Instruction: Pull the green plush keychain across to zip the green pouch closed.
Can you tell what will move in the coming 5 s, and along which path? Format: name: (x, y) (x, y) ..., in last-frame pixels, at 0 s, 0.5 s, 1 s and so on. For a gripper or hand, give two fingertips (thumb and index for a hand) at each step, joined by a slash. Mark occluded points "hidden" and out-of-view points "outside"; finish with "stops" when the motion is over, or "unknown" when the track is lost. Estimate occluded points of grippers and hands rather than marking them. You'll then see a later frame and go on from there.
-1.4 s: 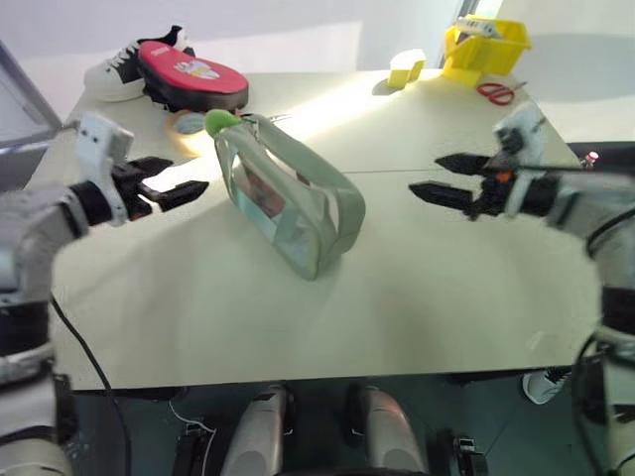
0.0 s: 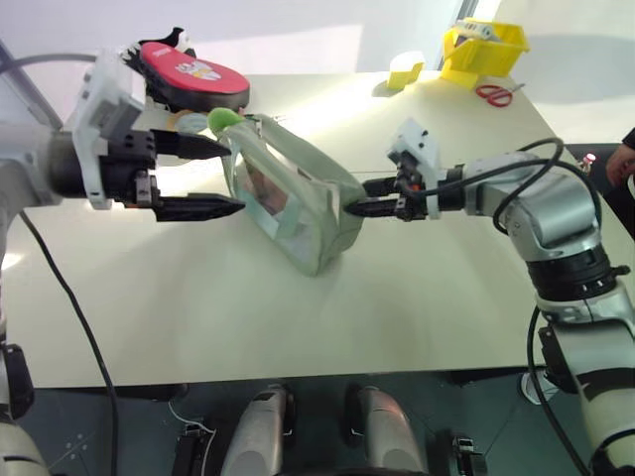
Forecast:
green pouch with clear window: (292, 193) (320, 177) (324, 174) (327, 174) (305, 186) (296, 195) stops
green plush keychain: (224, 122) (244, 125) (247, 129) (252, 129) (216, 157) (206, 178) (204, 182) (204, 180) (235, 132) (263, 147) (268, 153)
left gripper: (246, 205)/(232, 152) (254, 190)/(238, 137) (244, 178)/(222, 130) (234, 164)/(208, 117) (201, 150)/(170, 103) (196, 154)/(165, 109) (201, 183)/(169, 148) (211, 194)/(186, 169) (236, 136)/(228, 124) (251, 158)/(234, 125) (246, 172)/(231, 143)
right gripper: (343, 208)/(355, 187) (384, 174)/(386, 166) (367, 129)/(377, 99) (319, 162)/(325, 137) (304, 165)/(307, 153) (296, 192)/(295, 162) (335, 202)/(338, 168) (346, 187)/(352, 172) (345, 183)/(351, 173) (343, 183)/(350, 173) (319, 178)/(325, 161)
bystander's hand: (624, 176)/(612, 184) (633, 185)/(628, 190) outside (611, 166)/(600, 173) (630, 183)/(625, 189) (632, 185)/(626, 191) (611, 167)/(600, 175) (617, 172)/(605, 180) (630, 184)/(622, 191) (619, 173)/(608, 182) (618, 172)/(606, 182)

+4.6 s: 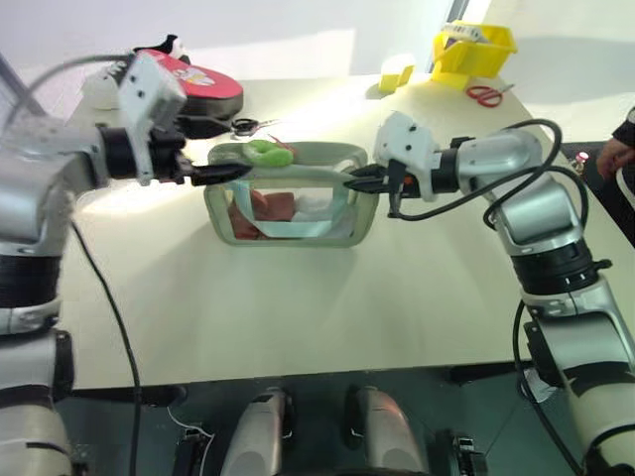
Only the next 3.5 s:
green plush keychain: (268, 154) (268, 153) (269, 151) (271, 150) (331, 109) (384, 125) (400, 206) (396, 207)
left gripper: (253, 168)/(233, 128) (244, 173)/(231, 147) (235, 178)/(228, 165) (232, 181)/(227, 176) (236, 180)/(232, 176) (239, 180)/(235, 177) (240, 183)/(236, 178) (238, 185)/(227, 172)
right gripper: (342, 183)/(349, 174) (314, 177)/(319, 158) (285, 170)/(290, 143) (268, 161)/(274, 137) (332, 117)/(338, 106) (383, 131)/(387, 124) (395, 211)/(398, 202) (379, 215)/(394, 195)
bystander's hand: (615, 170)/(603, 179) (618, 173)/(606, 183) (621, 176)/(609, 186) (617, 174)/(606, 183) (628, 180)/(618, 189) outside (633, 184)/(629, 190) (633, 186)/(629, 193)

